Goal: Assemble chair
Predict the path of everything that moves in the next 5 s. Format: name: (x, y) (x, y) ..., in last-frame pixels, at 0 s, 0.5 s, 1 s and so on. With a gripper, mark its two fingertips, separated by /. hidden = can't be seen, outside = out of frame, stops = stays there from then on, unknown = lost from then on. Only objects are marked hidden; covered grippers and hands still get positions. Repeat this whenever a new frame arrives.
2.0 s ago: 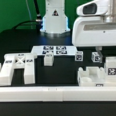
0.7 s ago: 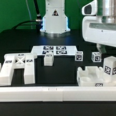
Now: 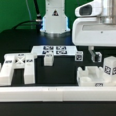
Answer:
gripper: (99, 61)/outside (98, 64)/outside (100, 65)/outside (106, 64)/(115, 63) (106, 63)/outside (106, 63)/outside (106, 62)/outside (98, 61)/outside (97, 63)/outside (99, 64)/outside (105, 64)/(115, 62)

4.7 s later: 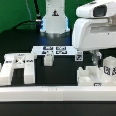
white chair seat: (96, 79) (96, 79) (95, 78) (92, 78) (90, 78) stops
white chair leg: (110, 70) (110, 70) (109, 70) (105, 71) (102, 71) stops
gripper: (99, 65)/outside (105, 64)/(114, 63) (103, 63)/(115, 63) (97, 63)/(109, 64) (93, 58)/outside (78, 46)/(102, 47) (75, 46)/(98, 47) (62, 44)/(84, 45) (47, 47)/(67, 47) (33, 48)/(53, 49) (34, 50)/(53, 50)

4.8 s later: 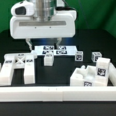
white chair leg: (49, 59) (49, 59) (49, 59) (49, 59) (49, 59) (49, 59) (49, 58) (50, 55) (50, 50) (51, 43) (56, 46)
gripper: (34, 49)/(53, 49) (36, 50)/(54, 50) (37, 50)/(55, 51) (39, 53)/(57, 54) (39, 57)/(57, 58) (39, 60)/(57, 61) (44, 60)/(52, 61) (46, 53)/(54, 54) (46, 46)/(54, 46) (47, 45)/(56, 45) (51, 44)/(60, 44)

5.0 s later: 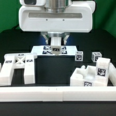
white chair leg: (102, 71) (102, 71) (102, 71) (102, 71) (102, 71) (102, 71) (102, 71) (102, 71) (102, 71) (103, 70) (105, 69)
white chair leg: (56, 46) (57, 49) (62, 52) (70, 54) (76, 57) (79, 60) (80, 62) (80, 62) (80, 62) (81, 62) (82, 64)
gripper: (51, 44)/(60, 44) (53, 44)/(63, 44) (55, 45)/(65, 46) (64, 46)/(75, 47) (70, 49)/(81, 49) (73, 51)/(84, 52) (76, 55)/(87, 55) (75, 55)/(86, 55) (74, 54)/(86, 55) (76, 55)/(87, 55) (77, 57)/(87, 58)

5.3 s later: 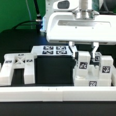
white chair leg: (105, 68) (104, 67) (104, 66) (105, 66) (105, 66) (105, 66) (105, 66) (104, 66) (105, 66) (107, 66) (107, 66)
white chair leg: (83, 65) (83, 66) (83, 66) (84, 67) (84, 67) (84, 67) (84, 67) (83, 67) (84, 67) (85, 67) (86, 67)
gripper: (78, 58)/(89, 59) (78, 59)/(89, 60) (72, 59)/(95, 60) (72, 57)/(96, 58) (72, 51)/(96, 52) (70, 54)/(95, 54) (70, 57)/(95, 57) (76, 59)/(89, 59) (77, 59)/(89, 59) (79, 58)/(90, 60) (81, 58)/(89, 61)

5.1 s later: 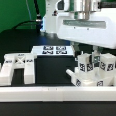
white chair seat: (92, 78) (92, 78) (92, 78) (93, 79) (93, 79) (94, 80) (97, 81) stops
white chair leg: (107, 66) (107, 66) (107, 66) (108, 67) (108, 68) (109, 70) (112, 72) (112, 73) stops
white chair leg: (86, 67) (86, 67) (86, 67) (85, 68) (84, 68) (84, 69) (86, 69) stops
gripper: (80, 58)/(90, 61) (74, 58)/(97, 62) (72, 60)/(97, 60) (71, 61)/(93, 60) (77, 60)/(89, 60) (79, 60)/(91, 61) (85, 60)/(94, 62) (85, 60)/(95, 63) (76, 60)/(99, 63) (73, 61)/(99, 62) (73, 62)/(96, 61)

